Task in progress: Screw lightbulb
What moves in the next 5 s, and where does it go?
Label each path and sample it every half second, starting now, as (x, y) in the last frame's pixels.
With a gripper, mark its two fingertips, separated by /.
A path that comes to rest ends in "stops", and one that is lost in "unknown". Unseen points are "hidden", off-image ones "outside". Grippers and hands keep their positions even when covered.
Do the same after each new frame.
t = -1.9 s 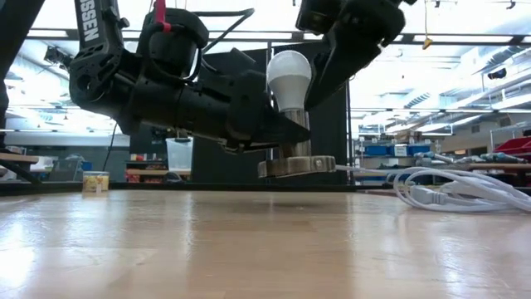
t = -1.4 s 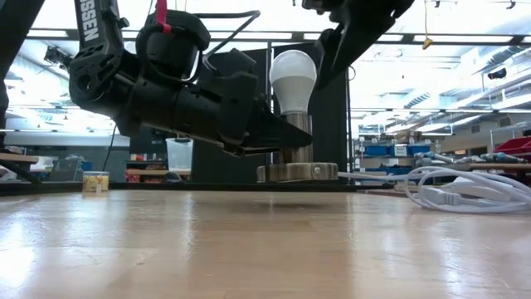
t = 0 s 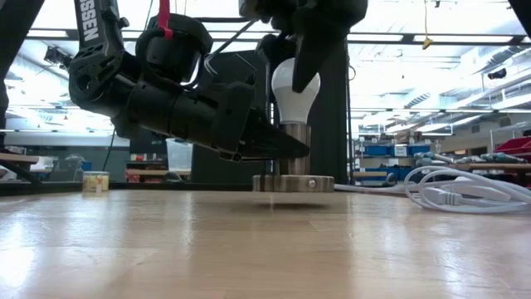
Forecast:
coiled white power cord: (465, 191) (466, 191) (465, 191) (462, 191) (458, 191) stops
robot's left gripper: (301, 157)/(308, 154) (302, 155)/(309, 153) (302, 156)/(309, 153) (298, 157)/(306, 155) (296, 156)/(305, 154) (294, 155)/(304, 153) (294, 153)/(304, 151) (293, 156)/(303, 154) (290, 156)/(300, 154) (291, 160)/(300, 159) (293, 162)/(301, 162)
robot's right gripper: (297, 93)/(272, 105) (293, 111)/(271, 119) (294, 118)/(278, 123) (287, 118)/(283, 126) (268, 117)/(282, 126) (262, 120)/(285, 129) (258, 112)/(282, 124) (255, 103)/(279, 116) (250, 88)/(274, 104) (252, 84)/(271, 101) (270, 75)/(265, 91)

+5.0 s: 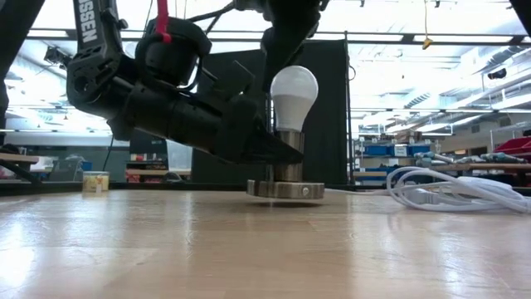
white light bulb: (293, 96) (291, 103) (287, 105) (287, 105) (287, 105) (290, 105) (296, 101) (300, 101) (298, 100) (299, 99) (296, 96)
metal lamp base with socket: (286, 171) (284, 179) (284, 179) (284, 179) (284, 179) (285, 179) (293, 179) (295, 179) (295, 177) (294, 176) (296, 170)
coiled white power cord: (455, 191) (454, 191) (454, 191) (454, 191) (454, 191) (456, 192) (466, 192) (467, 192) (466, 192) (463, 192) (461, 191)
robot's left gripper: (293, 162)/(301, 162) (291, 170)/(298, 171) (290, 173)/(297, 173) (289, 174)/(297, 173) (290, 173)/(297, 173) (290, 173)/(298, 173) (301, 168)/(307, 169) (304, 165)/(311, 165) (302, 164)/(311, 163) stops
robot's right gripper: (270, 75)/(265, 91) (284, 60)/(268, 70) (322, 87)/(294, 94) (295, 114)/(270, 115) (285, 127)/(264, 126) (284, 125)/(268, 128) (290, 120)/(277, 129) (293, 122)/(284, 129) (276, 123)/(285, 128) (271, 125)/(295, 131) (263, 123)/(290, 131)

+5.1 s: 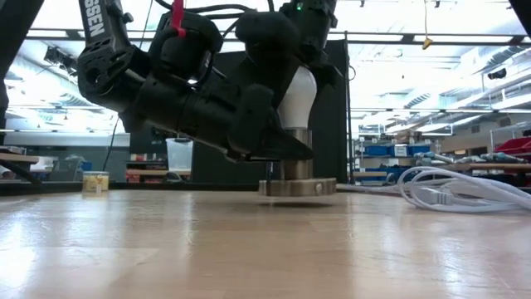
metal lamp base with socket: (297, 169) (298, 167) (296, 171) (294, 176) stops
robot's left gripper: (303, 160)/(312, 158) (303, 160)/(312, 158) (300, 170)/(309, 169) stops
robot's right gripper: (264, 117)/(291, 127) (265, 103)/(289, 114) (268, 91)/(281, 109) (301, 99)/(282, 109) (310, 111)/(271, 110) (300, 128)/(260, 120) (301, 127)/(271, 124) (281, 119)/(268, 124) (271, 120)/(283, 128) (268, 121)/(286, 129) (280, 109)/(268, 117)

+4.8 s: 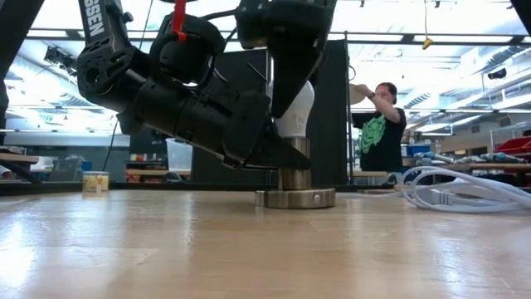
robot's right gripper: (276, 115)/(280, 125) (290, 113)/(261, 113) (306, 118)/(260, 111) (302, 118)/(263, 113) (292, 115)/(270, 117) (297, 132)/(281, 131) (283, 129)/(290, 133) (273, 126)/(293, 134) (281, 107)/(271, 121) (304, 121)/(259, 112) (303, 125)/(263, 117)

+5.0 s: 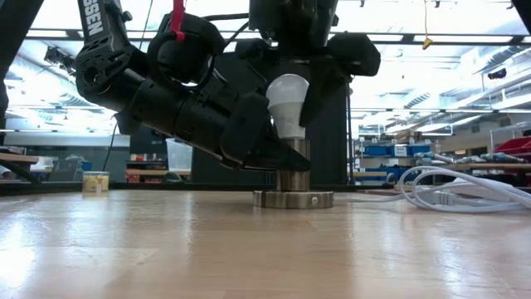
robot's right gripper: (303, 125)/(263, 117) (290, 120)/(275, 122) (271, 117)/(291, 126) (291, 112)/(270, 114) (315, 121)/(266, 115) (295, 128)/(268, 125) (282, 124)/(272, 127) (265, 122)/(282, 131) (298, 125)/(265, 122) (305, 135)/(269, 128) (289, 133)/(280, 134)

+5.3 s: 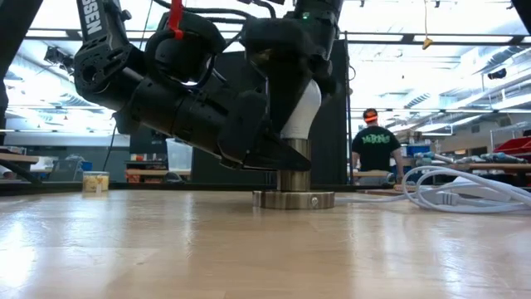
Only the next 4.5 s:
robot's right gripper: (276, 131)/(293, 139) (279, 112)/(271, 123) (311, 121)/(261, 115) (311, 136)/(275, 132) (285, 131)/(280, 135) (272, 123)/(284, 134) (301, 125)/(270, 125) (291, 139)/(273, 136) (284, 137)/(290, 140) (276, 108)/(293, 122)

